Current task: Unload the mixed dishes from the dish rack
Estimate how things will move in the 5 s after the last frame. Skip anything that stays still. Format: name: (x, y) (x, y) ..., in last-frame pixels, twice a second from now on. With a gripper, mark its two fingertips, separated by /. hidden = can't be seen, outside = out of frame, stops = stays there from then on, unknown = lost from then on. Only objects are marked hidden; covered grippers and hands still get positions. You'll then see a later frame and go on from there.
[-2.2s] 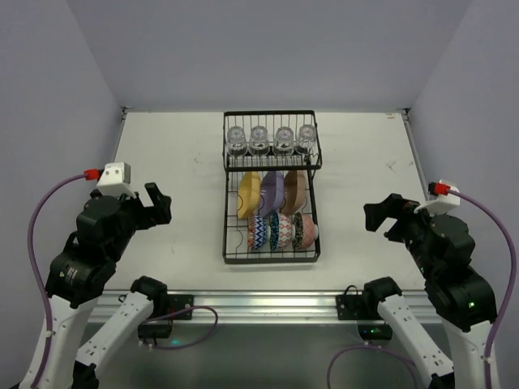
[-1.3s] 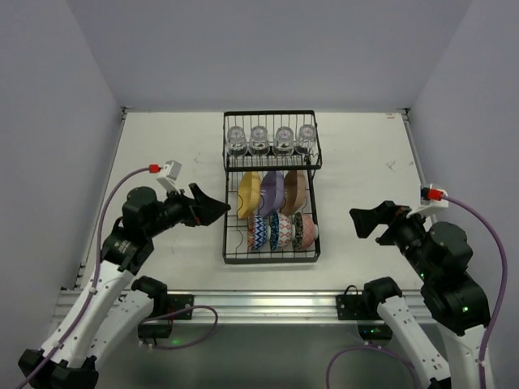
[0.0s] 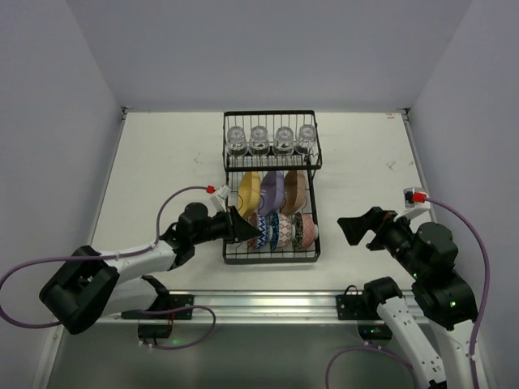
blue zigzag bowl with orange interior: (257, 233) (257, 233) (258, 232) (259, 230) (255, 224) (262, 236) (281, 248) (290, 253) (300, 248) (333, 214) (342, 179)
robot's left gripper: (259, 233)/(261, 233) (260, 233)/(261, 233) (262, 232)/(262, 232) (263, 230)/(263, 230) (256, 224)/(256, 224) (267, 248)/(267, 248) (286, 281)/(286, 281) (296, 282)/(296, 282) (289, 254)/(292, 287) (248, 208)/(273, 233) (230, 211)/(260, 226)
robot's right gripper: (340, 219)/(364, 219) (339, 219)/(363, 219) (339, 219)/(362, 219) (337, 220)/(360, 219) (336, 219)/(360, 218) (325, 215)/(345, 211) (316, 230)/(333, 226) (304, 262)/(313, 258) (313, 250)/(313, 250) (350, 223)/(350, 223) (358, 181)/(359, 181)

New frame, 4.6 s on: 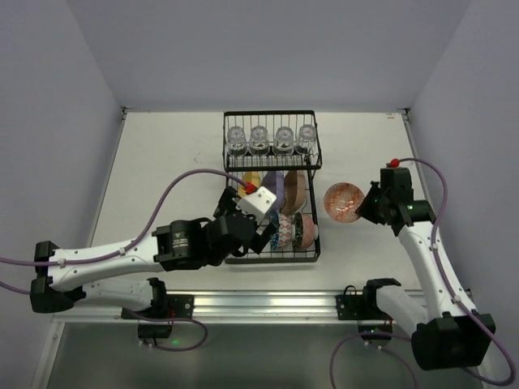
blue zigzag bowl with orange interior: (344, 203) (341, 169) stops
red-and-white bowl with blue interior: (281, 232) (281, 232) (281, 232) (281, 232) (281, 232) (281, 232) (281, 232) (281, 233) (287, 233) (289, 225) (288, 233)
robot's left gripper: (240, 205)/(268, 226) (228, 214)/(258, 227) (234, 220)/(263, 234) (254, 225)/(282, 235) (271, 233)/(290, 237) (282, 233)/(286, 234) (287, 235)/(287, 235) (284, 236)/(284, 236) (288, 236)/(288, 236) (285, 227)/(285, 227) (290, 281)/(290, 281)
robot's right gripper: (358, 211)/(358, 211) (355, 173)/(355, 173) (350, 174)/(354, 176) (359, 148)/(380, 166) (338, 200)/(355, 198) (332, 216)/(346, 211) (332, 218)/(345, 211) (334, 216)/(347, 208) (334, 215)/(348, 207) (335, 207)/(349, 201) (321, 216)/(337, 212)

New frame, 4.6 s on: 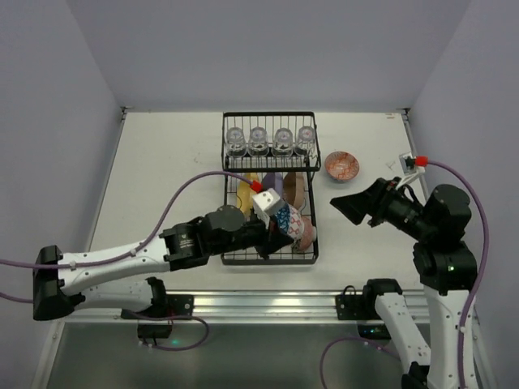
red-and-white bowl with blue interior: (289, 222) (288, 237) (288, 252) (289, 247) (316, 228) (342, 194) (346, 156) (343, 158) (341, 163) stops
robot's left gripper: (294, 239)/(294, 239) (285, 279)/(285, 279) (289, 277)/(289, 277) (288, 267)/(288, 270) (265, 224)/(279, 257) (228, 203)/(255, 223) (217, 209)/(245, 227) (223, 213)/(250, 232) (229, 215)/(256, 233) (271, 230)/(297, 243) (288, 230)/(310, 236)
robot's right gripper: (334, 201)/(347, 198) (318, 228)/(334, 223) (304, 248)/(312, 245) (302, 243)/(302, 242) (334, 228)/(334, 228) (364, 199)/(364, 199) (361, 158)/(361, 158) (356, 164)/(356, 165) (352, 166)/(356, 169) (349, 154)/(370, 170) (352, 169)/(372, 179)

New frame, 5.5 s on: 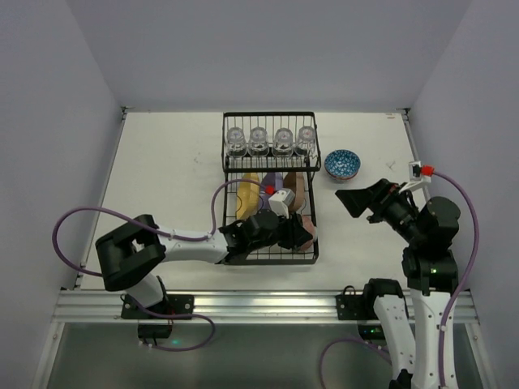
robot's left gripper: (308, 235)/(312, 236) (312, 237)/(312, 237) (308, 239)/(308, 239) (310, 240)/(310, 240) (310, 247)/(310, 247) (307, 245)/(307, 245) (308, 242)/(308, 242) (310, 237)/(310, 237) (310, 234)/(310, 234) (313, 231)/(313, 231) (313, 231)/(313, 231)

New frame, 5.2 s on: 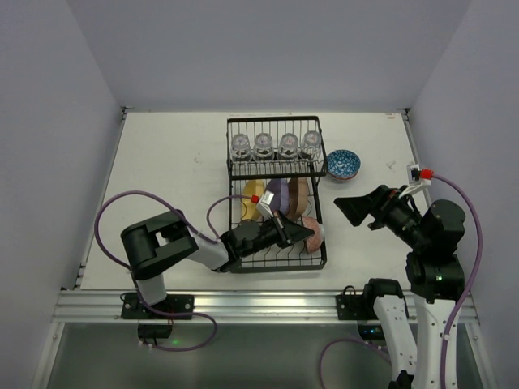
pink bowl with black floral interior: (313, 234) (313, 234) (318, 231) (325, 225) (336, 223) (319, 247) (282, 271) (279, 274) (280, 264) (323, 231) (355, 181)
robot's left gripper: (314, 231)/(314, 231) (314, 230)/(314, 230) (315, 231)/(315, 231) (328, 214)/(328, 214) (328, 225)/(328, 225) (321, 270)/(321, 270) (280, 300)/(280, 300) (279, 299)/(279, 300) (279, 275)/(279, 295) (250, 199)/(272, 226) (205, 183)/(238, 196)
robot's right gripper: (338, 200)/(356, 199) (337, 201)/(354, 199) (337, 202)/(354, 199) (336, 203)/(353, 200) (352, 196)/(374, 192) (327, 199)/(348, 195) (304, 244)/(322, 236) (291, 263)/(300, 257) (294, 259)/(294, 259) (340, 234)/(340, 234) (373, 176)/(373, 176)

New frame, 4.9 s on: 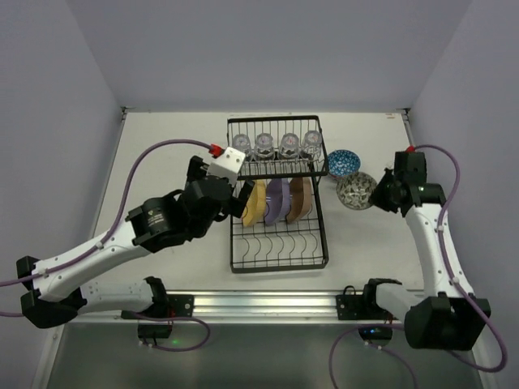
pink bowl with black floral interior: (357, 190) (350, 152) (349, 156) (346, 157) (344, 161) stops
robot's left gripper: (210, 176)/(243, 191) (198, 201)/(228, 215) (202, 203)/(232, 217) (204, 204)/(233, 219) (205, 204)/(234, 219) (207, 206)/(236, 220) (227, 210)/(253, 217) (244, 201)/(257, 202) (254, 201)/(262, 202) (263, 201)/(263, 201) (258, 200)/(258, 200)
robot's right gripper: (371, 200)/(371, 200) (365, 159)/(365, 159) (362, 164)/(362, 164) (360, 165)/(360, 165) (356, 166)/(359, 168) (348, 154)/(369, 167) (358, 148)/(380, 158) (338, 204)/(354, 196) (333, 218)/(347, 207) stops

